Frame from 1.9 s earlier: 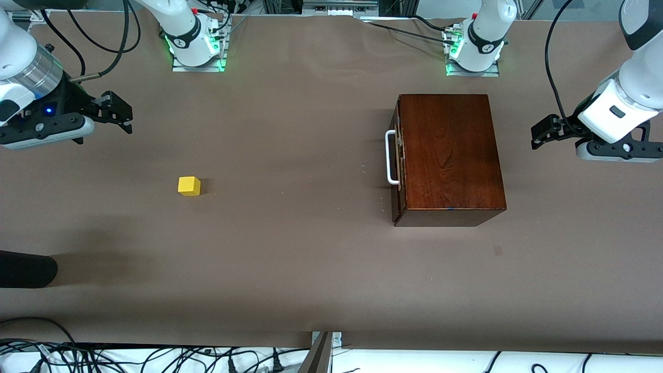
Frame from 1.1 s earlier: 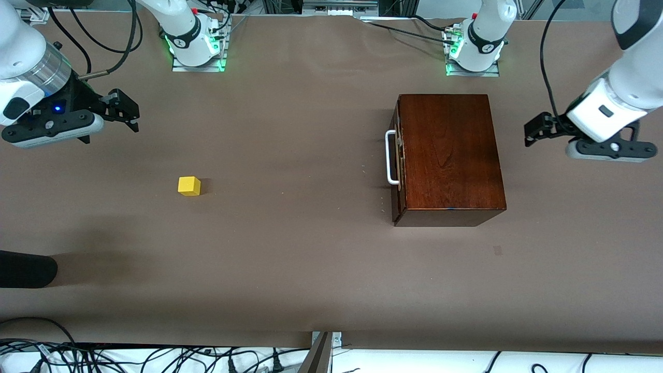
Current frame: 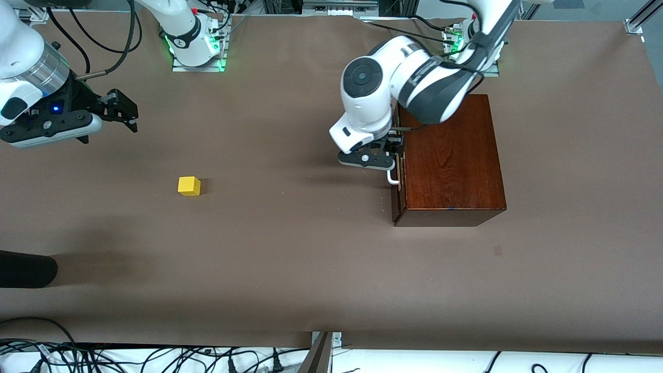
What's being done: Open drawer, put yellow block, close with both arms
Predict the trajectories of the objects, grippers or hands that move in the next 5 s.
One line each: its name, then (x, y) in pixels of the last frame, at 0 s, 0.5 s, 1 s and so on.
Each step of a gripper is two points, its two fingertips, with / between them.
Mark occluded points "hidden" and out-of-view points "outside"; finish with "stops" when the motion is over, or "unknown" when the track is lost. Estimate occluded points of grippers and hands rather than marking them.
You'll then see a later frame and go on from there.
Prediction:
wooden drawer with white handle: (440, 157) (440, 157) (440, 157) (440, 157) (437, 157) (423, 157) (410, 157) (405, 157) stops
robot's left gripper: (359, 148)/(391, 153) (366, 155)/(397, 159) (367, 151)/(396, 154) (365, 152)/(393, 155) (362, 153)/(389, 154) (344, 154)/(371, 155) (330, 155)/(358, 155) (320, 150)/(349, 149) (357, 144)/(391, 143) (461, 175)/(504, 169) (531, 175)/(574, 175)
robot's right gripper: (89, 140)/(133, 130) (89, 140)/(133, 130) (89, 140)/(133, 130) (89, 140)/(133, 130) (89, 140)/(133, 130) (89, 140)/(133, 130) (89, 140)/(133, 130) (88, 144)/(132, 134) (96, 151)/(139, 141) (124, 167)/(162, 157) (156, 183)/(188, 175)

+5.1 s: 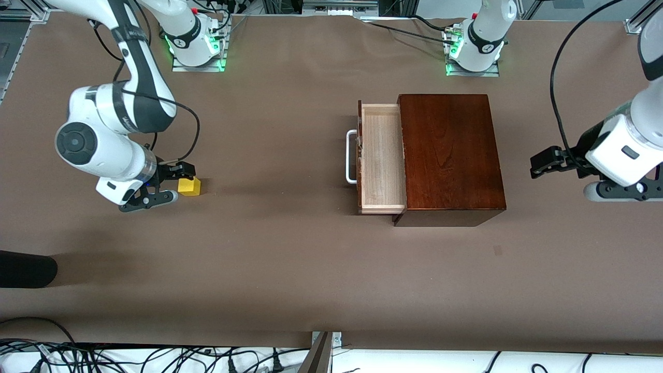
yellow block: (190, 187) (190, 187) (190, 187) (189, 187) (186, 190) (242, 171) (333, 132) (380, 124) (380, 137) (374, 146) (372, 150)
robot's left gripper: (533, 172)/(577, 172) (545, 149)/(588, 150) (539, 143)/(581, 145) (539, 143)/(581, 145) stops
robot's right gripper: (159, 184)/(189, 177) (169, 183)/(197, 179) (174, 184)/(201, 182) (182, 190)/(198, 188) (176, 193)/(193, 189) (227, 176)/(244, 164) (327, 137)/(337, 122) (375, 134)/(380, 119) (378, 148)/(379, 133) (372, 155)/(371, 140) (369, 161)/(369, 145)

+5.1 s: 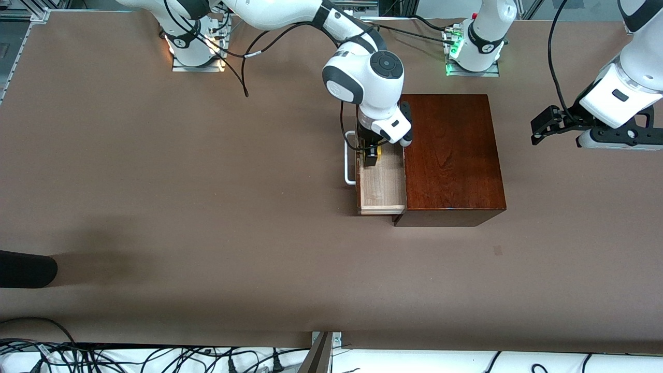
yellow block: (372, 150) (372, 150) (372, 150) (372, 150) (372, 150) (372, 150) (373, 150) (379, 149) (400, 150) hidden hidden
wooden drawer with white handle: (400, 157) (400, 157) (400, 157) (400, 157) (400, 157) (400, 157) (400, 157) (406, 157) (428, 157) (439, 157) (441, 157)
robot's left gripper: (535, 140)/(576, 142) (535, 140)/(576, 142) (512, 124)/(550, 131) (418, 101)/(444, 125) (342, 91)/(360, 122) (327, 125)/(330, 157) (325, 138)/(322, 165) (347, 134)/(345, 162) (373, 134)/(370, 163) (383, 134)/(381, 163) (387, 134)/(385, 163)
robot's right gripper: (367, 164)/(367, 145) (370, 163)/(373, 137) (291, 191)/(311, 161) (179, 192)/(215, 162) (96, 148)/(137, 126) (79, 133)/(119, 119) stops

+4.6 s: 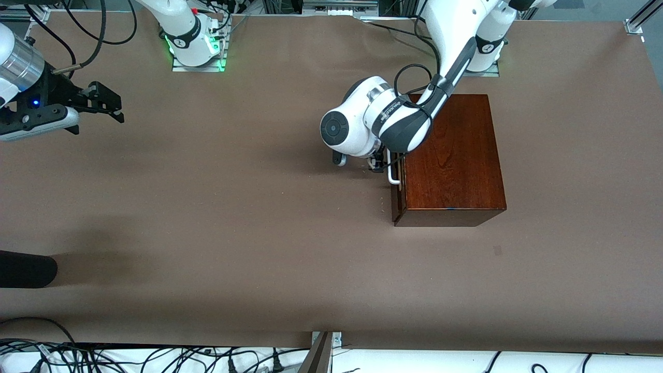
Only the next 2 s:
robot's left gripper: (385, 134)/(384, 163) (385, 134)/(383, 163) (370, 125)/(377, 156) (460, 160)/(472, 197) (533, 166)/(569, 194)

